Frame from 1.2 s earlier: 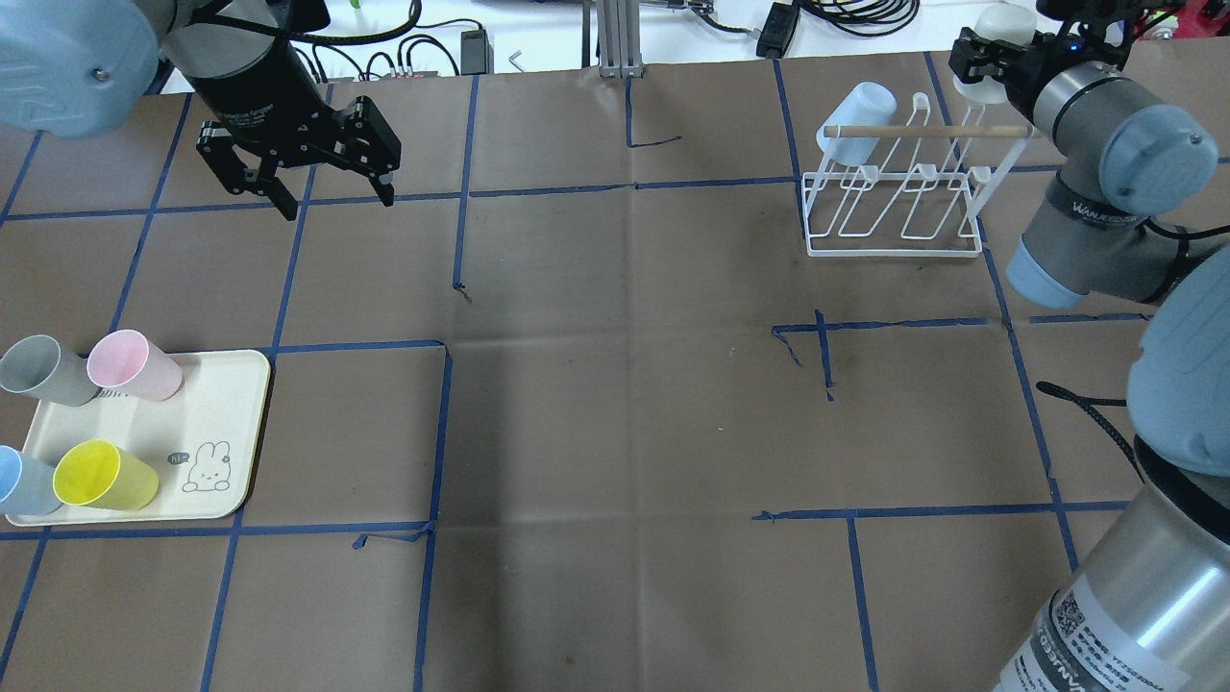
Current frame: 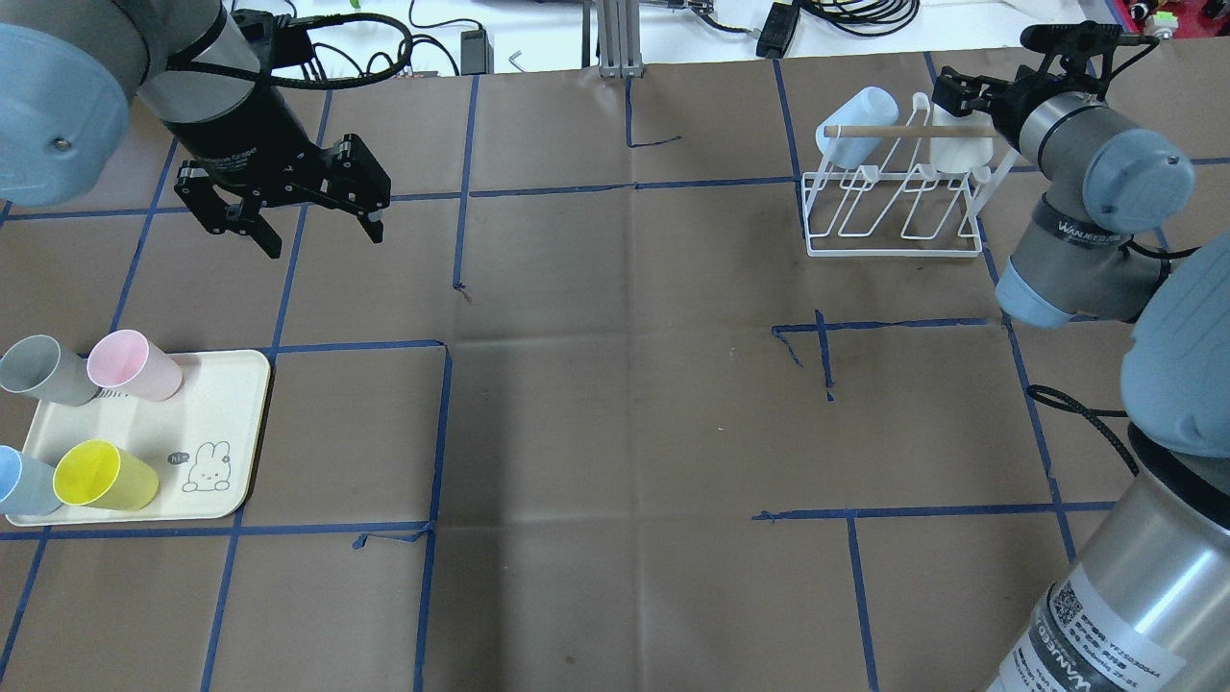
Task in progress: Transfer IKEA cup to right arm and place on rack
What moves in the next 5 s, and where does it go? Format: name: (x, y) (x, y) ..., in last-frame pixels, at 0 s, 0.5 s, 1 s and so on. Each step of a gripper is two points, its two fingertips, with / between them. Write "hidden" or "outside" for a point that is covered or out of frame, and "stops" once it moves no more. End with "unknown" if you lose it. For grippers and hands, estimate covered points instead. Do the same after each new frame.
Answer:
robot's right gripper: (947, 72)/(1018, 72) (956, 46)/(1029, 45) (961, 15)/(1039, 17) (898, 90)/(974, 98) (795, 195)/(874, 202) (817, 204)/(911, 216) (865, 210)/(973, 221) (884, 215)/(997, 223) (883, 218)/(995, 226) (879, 228)/(990, 236) (878, 231)/(989, 239)

